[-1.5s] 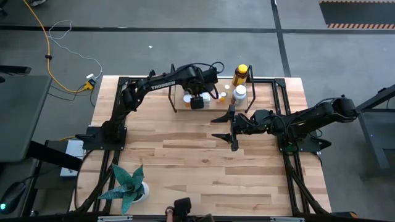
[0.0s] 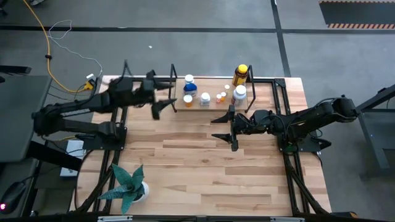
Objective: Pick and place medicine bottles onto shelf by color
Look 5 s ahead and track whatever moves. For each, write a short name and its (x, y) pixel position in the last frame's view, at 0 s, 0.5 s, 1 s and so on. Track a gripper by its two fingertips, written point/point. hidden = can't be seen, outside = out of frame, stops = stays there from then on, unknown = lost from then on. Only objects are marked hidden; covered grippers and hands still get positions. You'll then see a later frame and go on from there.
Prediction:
robot's left gripper: (175, 86)/(177, 98) (158, 108)/(157, 121) (157, 111)/(155, 123) (157, 111)/(155, 123) (157, 111)/(155, 123) (157, 111)/(155, 123) (157, 111)/(155, 123) (157, 111)/(156, 124) (158, 112)/(156, 124) (160, 115)/(158, 127) (159, 120)/(159, 125)
robot's right gripper: (212, 135)/(211, 123) (212, 135)/(211, 123) (211, 125)/(212, 114) (238, 115)/(240, 106) (249, 120)/(249, 110) (251, 119)/(252, 110) (252, 116)/(252, 115) (250, 118)/(250, 118) (249, 121)/(249, 121) stops

